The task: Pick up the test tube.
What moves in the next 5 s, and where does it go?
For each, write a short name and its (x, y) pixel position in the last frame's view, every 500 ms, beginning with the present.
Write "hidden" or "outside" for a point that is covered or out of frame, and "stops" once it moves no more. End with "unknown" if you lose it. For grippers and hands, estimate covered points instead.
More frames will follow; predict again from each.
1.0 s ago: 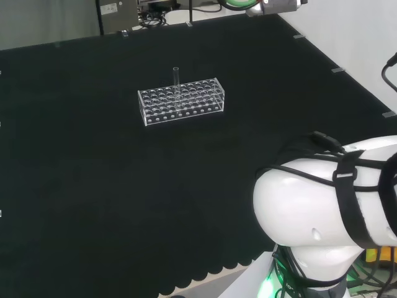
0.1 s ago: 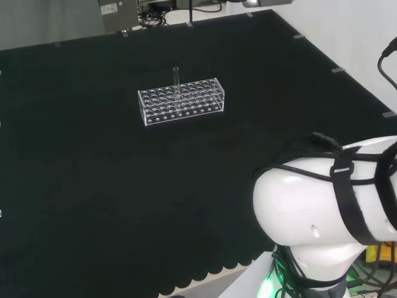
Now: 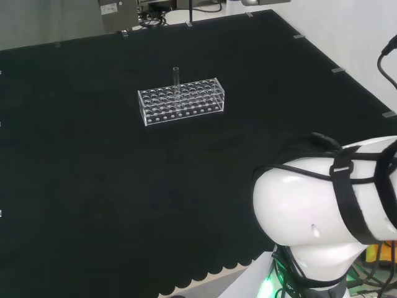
robot's hand: outside outside (188, 8) (180, 30) (174, 42) (171, 53) (175, 63) (179, 72) (181, 75) (178, 76) (176, 77)

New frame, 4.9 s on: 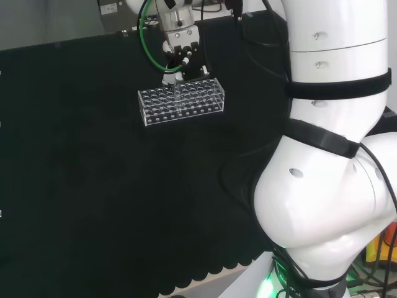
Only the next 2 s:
clear glass test tube: (177, 89) (178, 89) (175, 87) (175, 82) (175, 78)
robot's hand: (177, 77) (175, 77) (169, 72) (168, 64) (171, 58)

